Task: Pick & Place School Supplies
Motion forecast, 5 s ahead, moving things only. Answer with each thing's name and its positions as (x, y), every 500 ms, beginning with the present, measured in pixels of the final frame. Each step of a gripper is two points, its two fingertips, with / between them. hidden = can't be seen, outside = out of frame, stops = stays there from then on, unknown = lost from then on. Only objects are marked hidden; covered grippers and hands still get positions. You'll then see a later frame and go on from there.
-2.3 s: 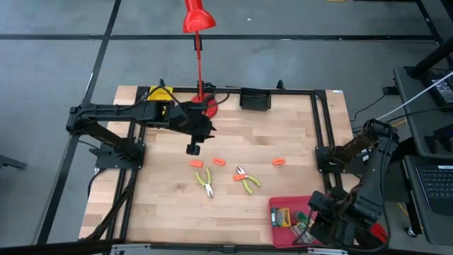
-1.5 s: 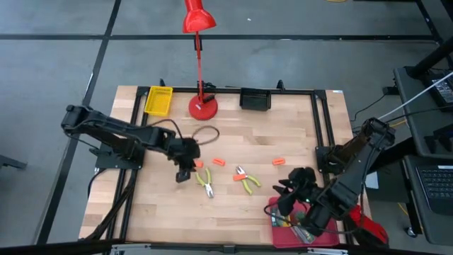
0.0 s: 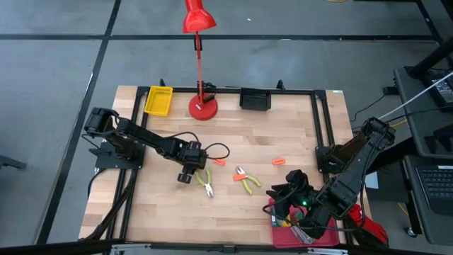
small orange block: hidden hidden (224, 146) (239, 122) (255, 98) (254, 100) (261, 98) stops
robot's left gripper: (197, 163)/(196, 169) (204, 162)/(204, 166) (225, 145)/(225, 148) (242, 117)/(243, 120) (258, 95)/(259, 98) (255, 91)/(257, 95) (241, 106)/(242, 113) (206, 162)/(205, 166) (220, 163)/(218, 169) (218, 161)/(215, 167) (219, 157)/(217, 162)
robot's right gripper: (267, 191)/(272, 187) (265, 187)/(269, 183) (263, 183)/(268, 179) (262, 180)/(267, 176) (262, 180)/(266, 177) (261, 181)/(265, 178) (260, 182)/(264, 179) (259, 181)/(263, 178) stops

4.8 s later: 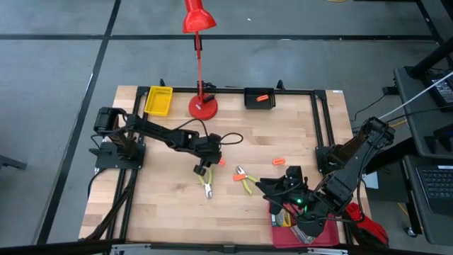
small orange block: (219, 162) (220, 161) (221, 157) (231, 139) (244, 118) (257, 96) hidden hidden (252, 101) stops
robot's left gripper: (219, 157)/(217, 162) (219, 159)/(216, 164) (220, 156)/(219, 161) (231, 143)/(232, 146) (245, 107)/(246, 109) (257, 93)/(258, 95) (256, 90)/(258, 94) (257, 115)/(258, 120) (236, 172)/(235, 174) (237, 179)/(236, 181) (231, 171)/(231, 172)
robot's right gripper: (257, 183)/(260, 179) (256, 183)/(260, 180) (256, 184)/(260, 180) (256, 184)/(260, 180) (256, 182)/(260, 179) (255, 181)/(259, 178) (255, 182)/(259, 179) (255, 182)/(259, 179) (254, 183)/(258, 179) (253, 187)/(257, 182) (258, 200)/(260, 194)

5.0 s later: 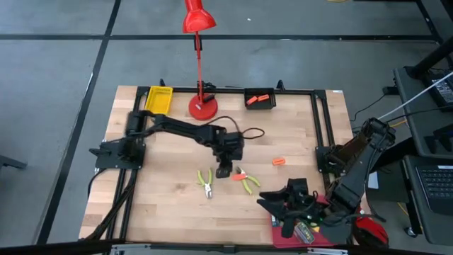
small orange block: (239, 177) (239, 177) (239, 177) (239, 177) (239, 177) (239, 176) (246, 134) (255, 101) (261, 97) (264, 102) (265, 103)
robot's left gripper: (231, 171)/(231, 172) (234, 172)/(234, 173) (237, 171)/(237, 177) (239, 172)/(239, 180) (237, 175)/(237, 181) (236, 176)/(237, 179) (245, 148)/(246, 152) (249, 96)/(251, 98) (259, 93)/(261, 95) (259, 97)/(261, 102) (215, 134)/(214, 137)
robot's right gripper: (258, 200)/(260, 194) (268, 230)/(266, 220) outside/(275, 245) outside/(278, 253) outside/(278, 253) outside/(277, 249) (274, 242)/(272, 231) (270, 229)/(269, 219) (267, 222)/(267, 212) (267, 221)/(267, 211) (270, 205)/(273, 197)

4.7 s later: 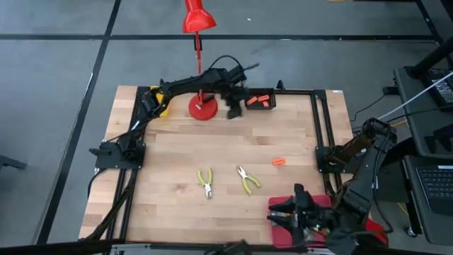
small orange block: (278, 161) (278, 161) (278, 161) (278, 161) hidden hidden hidden hidden (258, 94) hidden (249, 99)
robot's left gripper: (243, 112)/(243, 117) (205, 141)/(204, 145) (206, 152)/(205, 156) (203, 155)/(202, 159) (195, 161)/(195, 164) (194, 161)/(195, 165) (195, 160)/(195, 164) (195, 156)/(196, 159) (196, 148)/(197, 151) stops
robot's right gripper: (267, 216)/(268, 207) (277, 183)/(280, 175) (300, 169)/(301, 162) (289, 165)/(288, 158) (279, 162)/(279, 156) (279, 165)/(279, 159) (275, 163)/(275, 159) (261, 140)/(261, 139) (259, 90)/(260, 90) (254, 90)/(257, 89) (246, 101)/(250, 99)

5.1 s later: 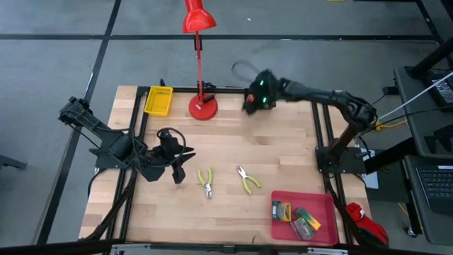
green-handled pliers: (247, 180) (247, 180) (247, 180) (246, 179) (235, 171) (228, 156) (222, 141) (217, 133) (213, 132) (208, 131) (208, 133)
robot's left gripper: (194, 150)/(195, 153) (189, 155)/(190, 158) (186, 160)/(188, 164) (185, 164)/(186, 168) (184, 168)/(185, 171) (190, 160)/(191, 163) (208, 157)/(207, 161) (216, 142)/(214, 150) (220, 142)/(217, 150) (219, 141)/(217, 148) (218, 141)/(217, 143)
robot's right gripper: (243, 108)/(246, 106) (254, 162)/(256, 159) (255, 180)/(259, 176) (254, 185)/(257, 181) (245, 173)/(246, 172) (227, 137)/(228, 136) (222, 139)/(223, 138) (219, 133)/(219, 131) (214, 132)/(215, 130) (211, 132)/(211, 130) (209, 132)/(210, 130)

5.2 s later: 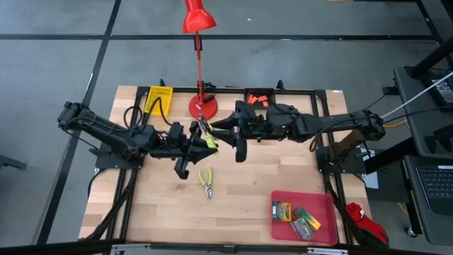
green-handled pliers: (208, 134) (201, 124) (176, 101) (163, 96) (160, 101) hidden hidden (160, 106) stops
robot's left gripper: (218, 147)/(217, 149) (211, 134)/(211, 136) (173, 104)/(175, 104) (171, 98)/(172, 97) (165, 103)/(166, 103) (163, 102)/(168, 101) (175, 97)/(178, 98) (194, 159)/(194, 162) (202, 172)/(199, 179) (203, 176)/(199, 183) (204, 177)/(201, 183)
robot's right gripper: (208, 131)/(209, 125) (221, 122)/(222, 115) (236, 138)/(238, 132) (247, 140)/(249, 134) (256, 143)/(258, 136) (259, 146)/(261, 139) (264, 146)/(267, 140) (266, 148)/(268, 142) (265, 152)/(267, 146) (269, 152)/(271, 146) (272, 154)/(274, 148)

